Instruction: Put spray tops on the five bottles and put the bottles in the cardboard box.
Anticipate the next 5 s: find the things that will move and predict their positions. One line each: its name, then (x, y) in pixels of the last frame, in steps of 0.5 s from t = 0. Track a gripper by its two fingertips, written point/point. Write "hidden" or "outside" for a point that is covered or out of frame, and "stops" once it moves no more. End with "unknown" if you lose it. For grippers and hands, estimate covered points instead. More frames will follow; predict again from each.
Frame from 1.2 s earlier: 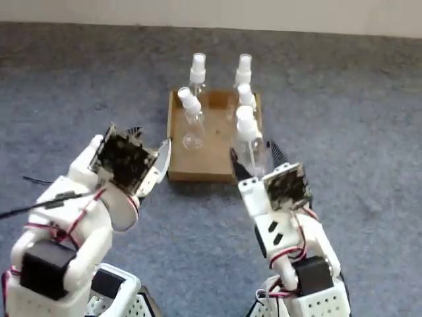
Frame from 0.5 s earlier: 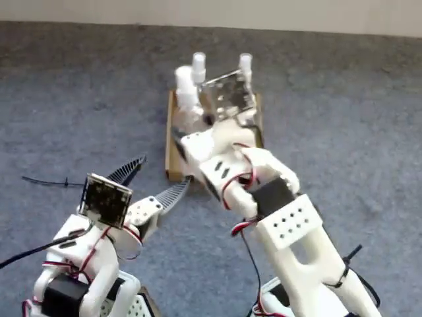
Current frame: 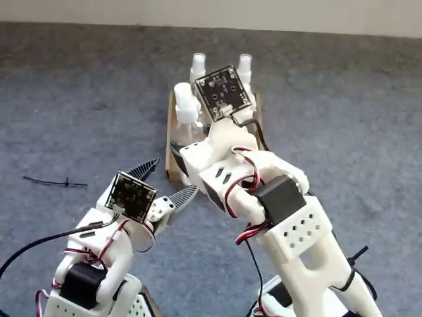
clear spray bottle with white top: (189, 127) (202, 142) (215, 157) (213, 145) (210, 137) (212, 139) (214, 141) (218, 143) stops
left gripper: (159, 159)/(198, 187) (141, 158)/(177, 175) (123, 157)/(156, 162) (123, 157)/(156, 162) (125, 157)/(158, 163) (125, 157)/(158, 163) (125, 158)/(158, 164) (125, 158)/(159, 164) (116, 167)/(143, 172) (105, 178)/(123, 181) (94, 189)/(103, 190)
right gripper: (171, 142)/(206, 129) (184, 149)/(218, 135) (198, 156)/(229, 141) (196, 145)/(226, 131) (193, 139)/(223, 127) (197, 143)/(226, 133) (200, 148)/(231, 137) (203, 152)/(237, 140) (221, 163)/(248, 155) (242, 177)/(261, 172) (263, 191)/(274, 189)

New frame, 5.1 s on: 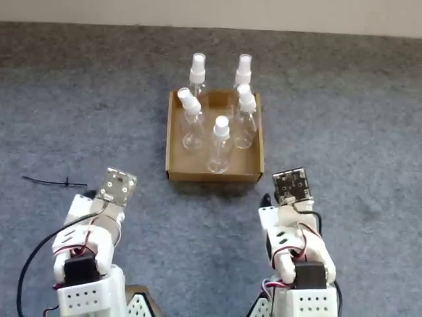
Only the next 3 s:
left gripper: (92, 192)/(99, 192) (94, 202)/(101, 203) (97, 212)/(102, 213) stops
right gripper: (267, 193)/(276, 193) (274, 207)/(282, 207) (281, 221)/(288, 220) stops

